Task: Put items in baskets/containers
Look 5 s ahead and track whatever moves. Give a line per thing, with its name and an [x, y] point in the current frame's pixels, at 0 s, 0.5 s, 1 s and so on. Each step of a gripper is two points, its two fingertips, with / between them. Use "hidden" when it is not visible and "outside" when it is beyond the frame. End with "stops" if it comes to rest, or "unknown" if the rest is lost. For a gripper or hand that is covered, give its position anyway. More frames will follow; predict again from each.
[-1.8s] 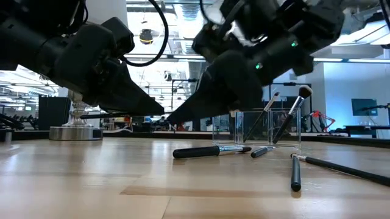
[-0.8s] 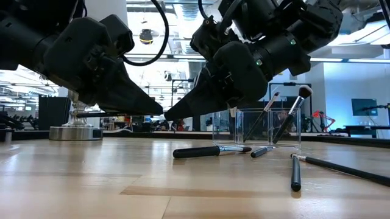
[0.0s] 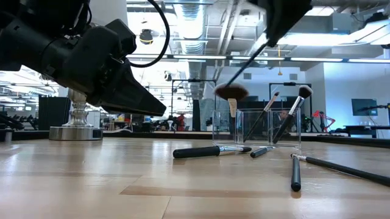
thin black eyeshadow brush: [250, 60] [261, 86] [266, 106] [264, 114] [263, 117] stops
thin black angled liner brush: hidden hidden hidden hidden hidden hidden hidden [173, 152] [172, 152] [170, 151] [162, 150]
thick angled makeup brush: [211, 151] [211, 151] [211, 151] [211, 151] [211, 151] [211, 152] [206, 152] [202, 153] stops
robot's left gripper: [163, 113]/[164, 112] [163, 114]/[164, 112] [163, 114]/[164, 112] [169, 109]/[171, 106] [193, 130]/[198, 129] [209, 146]/[214, 148] [201, 143]/[205, 145] [181, 134]/[185, 135] [174, 160]/[178, 162] [170, 160]/[171, 161] [160, 151]/[163, 153]
robot's right gripper: [270, 46]/[269, 46] [279, 64]/[279, 64] [274, 91]/[271, 90] [265, 51]/[262, 49] [263, 28]/[258, 31] [263, 30]/[258, 34] [266, 28]/[261, 32] [264, 25]/[259, 29] [261, 21]/[256, 25] stops

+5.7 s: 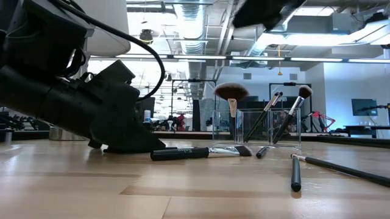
thin black angled liner brush: [150, 150] [146, 149] [142, 149] [141, 145] [142, 144] [144, 144] [218, 87] [247, 76] [257, 83] [246, 106] [243, 112]
robot's left gripper: [149, 167]/[150, 167] [151, 154]/[151, 154] [151, 153]/[151, 153] [154, 146]/[154, 146] [156, 143]/[156, 143] [156, 142]/[157, 143] [164, 75]/[166, 71] [158, 80]/[160, 77] [145, 104]/[148, 102] stops
robot's right gripper: [235, 23]/[233, 29] [188, 135]/[187, 131] [175, 154]/[177, 149] [176, 156]/[177, 154] [176, 156]/[177, 155] [177, 152]/[177, 151] [237, 86]/[237, 86] [289, 52]/[289, 52] [266, 71]/[266, 71] [260, 84]/[260, 83] [257, 83]/[251, 79]

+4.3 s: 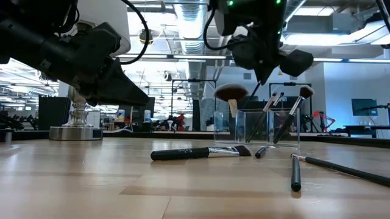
thin black angled liner brush: [247, 103] [244, 110] [241, 116] stops
thick angled makeup brush: [201, 153] [201, 153] [201, 153] [201, 153] [201, 153] [202, 153] [185, 146] [156, 134] [109, 95] [129, 79] [138, 79]
robot's left gripper: [145, 104]/[148, 102] [145, 104]/[148, 102] [150, 96]/[151, 90] [181, 101]/[183, 97] [204, 132]/[208, 133] [201, 152]/[204, 154] [180, 180]/[181, 181] [161, 137]/[161, 138] [143, 104]/[142, 105] [143, 80]/[143, 81] [143, 80]/[142, 80]
robot's right gripper: [261, 83]/[260, 83] [258, 85]/[253, 83] [272, 75]/[267, 71] outside/[263, 3] [255, 24]/[251, 27] [235, 27]/[233, 30] [214, 24]/[214, 31] [192, 108]/[199, 115] [172, 105]/[180, 114] [152, 65]/[159, 82] [155, 72]/[157, 76]

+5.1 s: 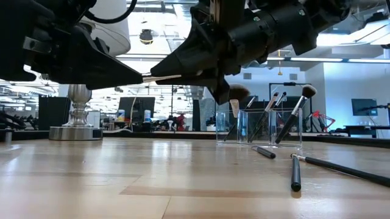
thick angled makeup brush: [138, 78] [203, 65] [269, 51] [295, 63] [294, 91] [288, 112] [280, 117] stops
robot's left gripper: [144, 80]/[142, 81] [148, 80]/[147, 81] [152, 62]/[150, 61] [154, 66]/[153, 64] [154, 67]/[153, 65] [154, 67]/[153, 65] [154, 67]/[153, 65] [156, 68]/[155, 66] [162, 72]/[162, 71] stops
robot's right gripper: [155, 72]/[156, 75] [193, 58]/[194, 60] [298, 28]/[298, 29] [291, 69]/[291, 69] [292, 100]/[291, 98] [284, 67]/[284, 68] [263, 38]/[274, 47] [267, 78]/[282, 77] [265, 80]/[280, 84] [246, 121]/[263, 125] [249, 140]/[265, 144]

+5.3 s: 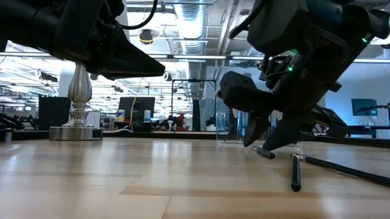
slim black brush with silver ferrule: [263, 152] [253, 151] [242, 150] [230, 143] [236, 99] [263, 56] [261, 81] [255, 103] [253, 119] stops
long black makeup brush: [342, 169] [349, 169] [353, 168] stops
robot's left gripper: [163, 73]/[164, 71] [163, 72]/[164, 70] [163, 72]/[164, 70] [163, 73]/[163, 71] [160, 76]/[159, 74] [158, 79]/[157, 77] [163, 81]/[163, 80] stops
robot's right gripper: [245, 147]/[261, 151] [244, 150]/[254, 152] [214, 151]/[219, 152] [206, 157]/[207, 157] [209, 102]/[209, 102] [253, 45]/[253, 45] [251, 64]/[251, 64] [244, 81]/[244, 81] [239, 86]/[243, 85] [218, 33]/[222, 36] [301, 113]/[306, 114]

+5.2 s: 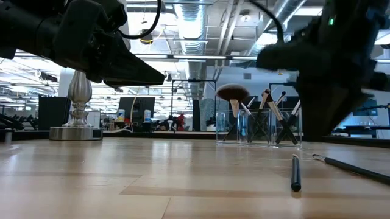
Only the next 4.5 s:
long black makeup brush: [353, 168] [355, 162] [357, 156] [278, 43] [281, 83] [283, 116] stops
black brush with tan tip: [296, 173] [296, 173] [296, 173] [296, 173] [296, 173] [296, 173] [296, 173] [296, 173] [320, 177] [326, 178]
robot's right gripper: [309, 141]/[315, 141] [317, 162]/[324, 162] [303, 147]/[304, 147] [255, 18]/[255, 18] [257, 55]/[257, 55] [259, 85]/[261, 85] [248, 58]/[254, 58] [281, 78]/[279, 79] [277, 151]/[273, 148] [314, 91]/[303, 94]

